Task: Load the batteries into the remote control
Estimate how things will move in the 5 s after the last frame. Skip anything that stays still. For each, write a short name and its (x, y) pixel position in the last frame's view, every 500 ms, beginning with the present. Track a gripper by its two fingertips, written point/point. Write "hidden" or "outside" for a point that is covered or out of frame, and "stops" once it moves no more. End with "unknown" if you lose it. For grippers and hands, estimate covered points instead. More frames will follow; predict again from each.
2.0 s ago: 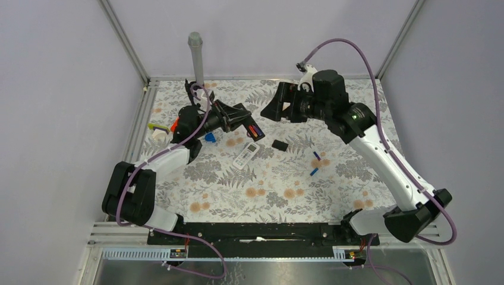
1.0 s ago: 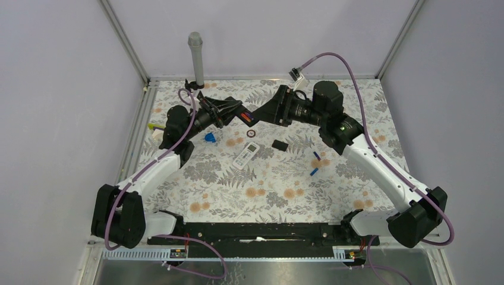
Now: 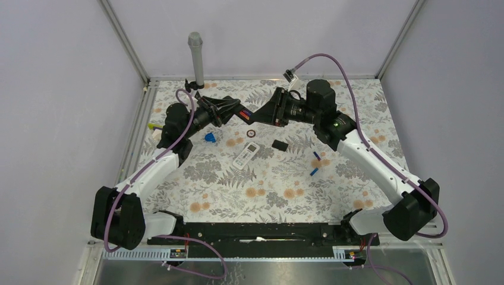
black remote control: (239, 110) (238, 106) (236, 102) (235, 104) (233, 105) (229, 105) (220, 108) (211, 110) (205, 111) (207, 114) (211, 118)
robot's left gripper: (241, 103)/(239, 100) (240, 97)/(239, 94) (239, 92)/(239, 90) (237, 94)/(237, 93) (237, 96)/(238, 95) (236, 95)/(236, 94) (213, 103)/(215, 102) (206, 102)/(207, 101) stops
robot's right gripper: (250, 117)/(253, 118) (249, 115)/(251, 116) (246, 115)/(253, 120) (249, 118)/(257, 117) (247, 122)/(251, 121) (246, 121)/(252, 120) (264, 133)/(279, 126) (279, 149)/(291, 137) (280, 153)/(288, 145) (279, 153)/(288, 144) (281, 150)/(287, 145)

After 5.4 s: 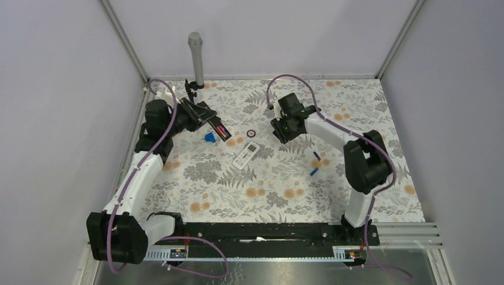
black remote control: (214, 121) (237, 131) (245, 130) (245, 132) (245, 132) (245, 133) (244, 133) stops
black battery cover: (279, 136) (268, 135) (257, 141) (253, 141) (251, 142) (250, 142) (250, 142) stops
robot's left gripper: (214, 113)/(216, 112) (238, 123)/(239, 122) (245, 121)/(246, 120) (246, 123)/(247, 122) (246, 123)/(247, 122) (246, 125)/(247, 123) (245, 125)/(246, 124) (243, 126)/(244, 124) stops
robot's right gripper: (282, 141)/(289, 137) (270, 144)/(277, 141) (258, 150)/(265, 146) (257, 149)/(264, 146) (254, 149)/(261, 146) (254, 149)/(260, 146) (253, 148)/(259, 146) (253, 145)/(260, 144) (252, 145)/(261, 144) (252, 145)/(261, 144) (256, 142)/(264, 141)

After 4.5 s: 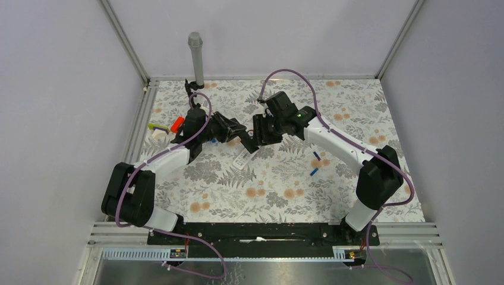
black remote control: (244, 136) (244, 138) (244, 139) (243, 138) (243, 137) (243, 135) (243, 133) (242, 127) (241, 120) (238, 115) (238, 108)
black battery cover: (250, 145) (250, 146) (250, 147) (249, 146) (249, 146) (249, 144) (250, 143) (250, 136) (250, 128) (248, 122) (249, 113)
robot's left gripper: (244, 129)/(245, 127) (244, 130)/(245, 128) (243, 133)/(244, 130) (243, 132)/(244, 130) (243, 132)/(245, 130) (243, 130)/(245, 127) (244, 126)/(245, 124) (242, 119)/(242, 117) (241, 111)/(241, 109) (238, 107)/(238, 105) (236, 101)/(235, 99)
robot's right gripper: (252, 145)/(261, 144) (256, 142)/(264, 141) (245, 142)/(263, 137) (242, 152)/(258, 143) (244, 152)/(254, 148) (244, 151)/(252, 148) (239, 150)/(254, 145) (245, 131)/(260, 132) (246, 125)/(256, 129) (244, 119)/(250, 122) (241, 110)/(244, 112)

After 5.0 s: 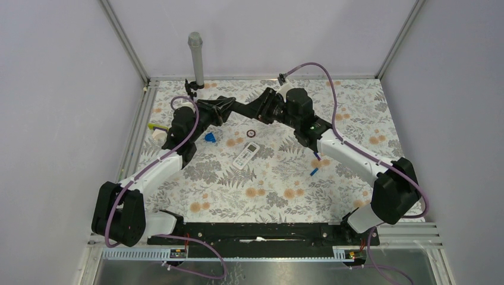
black remote control: (238, 108) (235, 104) (233, 106) (235, 112) (237, 118) (249, 114) (280, 106) (295, 123) (298, 128) stops
black battery cover: (249, 113) (247, 107) (244, 112) (244, 123) (243, 132) (253, 128) (281, 118) hidden hidden hidden hidden
robot's left gripper: (235, 101)/(235, 98) (232, 98)/(231, 95) (229, 97)/(228, 95) (239, 104)/(239, 102) (243, 109)/(243, 108) (243, 107)/(244, 106) (225, 115)/(239, 111) (211, 128)/(230, 123) (219, 150)/(239, 147) (226, 155)/(247, 157) (236, 156)/(251, 161)
robot's right gripper: (240, 109)/(244, 111) (237, 104)/(240, 106) (234, 103)/(238, 106) (240, 116)/(250, 112) (243, 136)/(245, 131) (240, 130)/(240, 130) (277, 117)/(279, 117) (303, 136)/(305, 135) (300, 137)/(306, 136) (288, 138)/(303, 136) (291, 143)/(308, 144)

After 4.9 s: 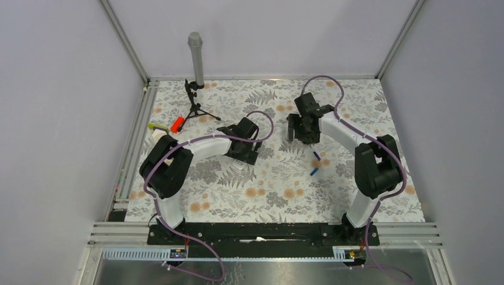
white remote control: (246, 155) (247, 154) (259, 144) (259, 119) (264, 116) (261, 112) (258, 117) (251, 129) (249, 131) stops
robot's left gripper: (235, 156)/(252, 162) (241, 156)/(252, 160) (260, 149)/(270, 150) (257, 122)/(265, 120) (264, 124)/(268, 119) (264, 121)/(266, 115) (253, 125)/(264, 116) (245, 128)/(257, 123) (245, 127)/(254, 122) (248, 122)/(251, 120) (243, 124)/(246, 122)
robot's right gripper: (290, 141)/(307, 143) (291, 143)/(306, 147) (283, 137)/(295, 139) (267, 137)/(275, 136) (262, 134)/(267, 134) (253, 130)/(255, 131) (249, 136)/(255, 134) (252, 149)/(261, 143) (251, 149)/(260, 142) (250, 149)/(258, 142) (252, 143)/(268, 136)

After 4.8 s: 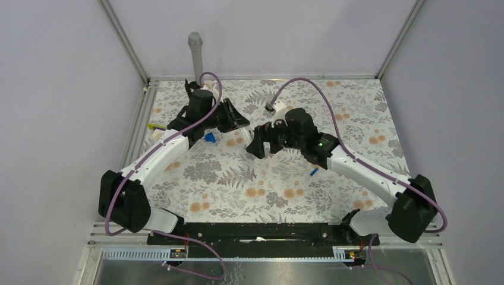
white remote control: (246, 132) (244, 128) (243, 124) (242, 120) (241, 120) (241, 119) (240, 119) (241, 125) stops
robot's left gripper: (245, 124)/(249, 122) (240, 115)/(243, 114) (238, 111)/(240, 109) (237, 110)/(240, 108) (238, 110)/(240, 109) (237, 109)/(239, 108) (237, 107)/(239, 105) (244, 121)/(245, 119) (237, 117)/(239, 115) stops
robot's right gripper: (247, 149)/(263, 139) (261, 125)/(268, 127) (257, 123)/(260, 126) (254, 124)/(257, 128) (253, 124)/(256, 129) (252, 124)/(255, 128) (250, 121)/(252, 124) (249, 123)/(250, 125) (251, 129)/(256, 133) stops

